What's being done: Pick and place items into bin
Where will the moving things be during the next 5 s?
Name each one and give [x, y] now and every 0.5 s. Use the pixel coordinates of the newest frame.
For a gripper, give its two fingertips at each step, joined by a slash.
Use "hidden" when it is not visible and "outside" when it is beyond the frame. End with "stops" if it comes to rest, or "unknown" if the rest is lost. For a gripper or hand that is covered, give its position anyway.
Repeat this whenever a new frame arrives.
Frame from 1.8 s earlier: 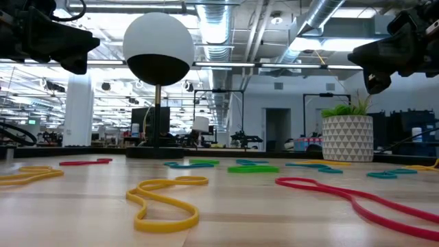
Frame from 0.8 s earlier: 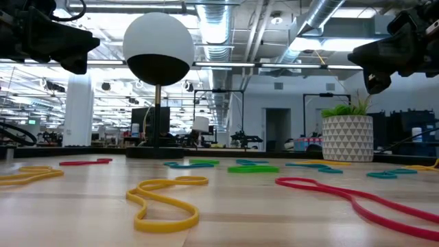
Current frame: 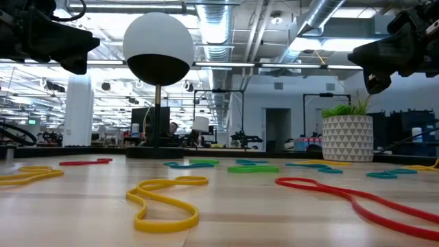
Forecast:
robot's left gripper: [97, 42]/[91, 38] [97, 42]/[91, 38] [97, 42]/[91, 38] [97, 43]/[91, 40] [98, 40]/[92, 36] [104, 24]/[100, 20] [112, 37]/[108, 32] [121, 44]/[119, 40] [124, 46]/[121, 44] stops
robot's right gripper: [352, 54]/[348, 59] [352, 54]/[348, 59] [352, 54]/[348, 59] [352, 54]/[348, 59] [352, 53]/[348, 58] [345, 47]/[342, 52] [310, 91]/[311, 94] [312, 123]/[313, 126] [280, 125]/[283, 129] [303, 121]/[306, 123] [286, 124]/[289, 127]

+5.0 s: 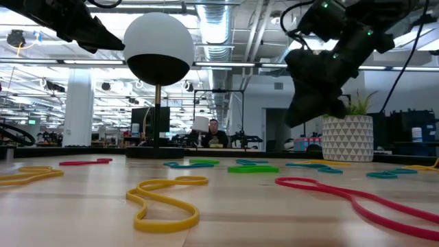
teal rubber band: [314, 167] [314, 167] [314, 167] [313, 167] [313, 167] [298, 155] [261, 123] [241, 97] [239, 92] [235, 90] [228, 90]
robot's left gripper: [124, 46]/[121, 44] [124, 46]/[121, 44] [124, 46]/[121, 44] [124, 46]/[121, 44] [124, 46]/[121, 44] [124, 47]/[121, 45] [131, 35]/[130, 31] [145, 38]/[144, 35] [177, 57]/[176, 56] [199, 61]/[198, 62] [213, 58]/[213, 60]
robot's right gripper: [286, 124]/[289, 127] [326, 153]/[330, 154] [320, 167]/[325, 168] [314, 159]/[318, 161] [317, 173]/[321, 174] [305, 167]/[305, 167] [234, 86]/[234, 86] [234, 78]/[234, 78] [232, 67]/[232, 67] [231, 66]/[231, 66] [230, 61]/[230, 61]

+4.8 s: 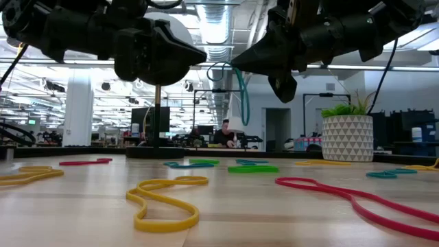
teal rubber band: [233, 90] [220, 89] [208, 88] [196, 87] hidden hidden hidden hidden hidden hidden hidden
robot's left gripper: [205, 54]/[205, 57] [217, 62]/[217, 65] [217, 63]/[217, 63] [211, 59]/[211, 59] outside outside outside outside outside outside [100, 14]/[98, 12]
robot's right gripper: [231, 65]/[231, 66] [230, 60]/[230, 60] [230, 61]/[230, 62] [233, 68]/[234, 75] [240, 85]/[241, 92] [240, 85]/[241, 91] [238, 85]/[239, 91] [238, 85]/[239, 91] [236, 88]/[238, 94] [235, 91]/[237, 96] [245, 117]/[248, 120]

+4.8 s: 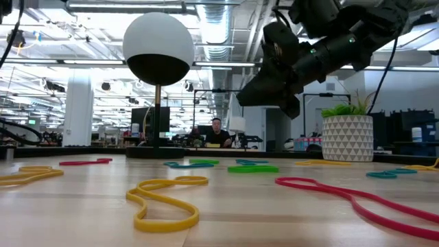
teal rubber band: [251, 162] [251, 162] [251, 162] [249, 161] [245, 158] [211, 104] [186, 61] [178, 56] [173, 59] [150, 72] hidden
robot's left gripper: outside [112, 31]/[110, 29] [117, 38]/[115, 37] [114, 39]/[113, 38] [114, 39]/[113, 38] [126, 29]/[124, 27] [134, 18]/[133, 16] [166, 42]/[166, 41] [174, 54]/[175, 55] [159, 61]/[159, 61] outside
robot's right gripper: [237, 100]/[239, 104] [254, 129]/[257, 130] [242, 148]/[245, 148] [244, 168]/[247, 167] [241, 161]/[241, 161] [183, 64]/[183, 64] [176, 43]/[176, 43] [176, 42]/[176, 42] [177, 45]/[178, 46] [185, 69]/[188, 74] [221, 107]/[224, 110]

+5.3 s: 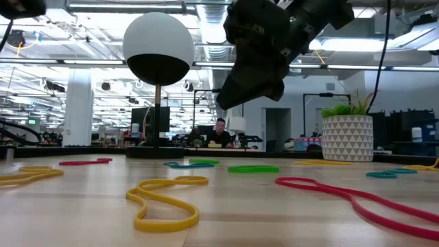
teal rubber band: [189, 165] [189, 165] [189, 165] [189, 165] [189, 165] [189, 165] [189, 165] [189, 165] [170, 140] [142, 95] [122, 60]
robot's left gripper: outside outside outside [75, 23]/[70, 22] [87, 22]/[85, 19] [88, 33]/[86, 31] [88, 34]/[86, 31] [88, 34]/[86, 31] [89, 30]/[88, 27] [105, 13]/[103, 11] [122, 42]/[118, 43]
robot's right gripper: [219, 103]/[221, 107] [219, 103]/[221, 107] [218, 103]/[221, 106] [214, 107]/[217, 109] [195, 84]/[197, 87] [191, 80]/[195, 87] [177, 146]/[183, 146] [176, 177]/[181, 176] [176, 159]/[176, 159] [135, 46]/[135, 46] [133, 44]/[133, 44]

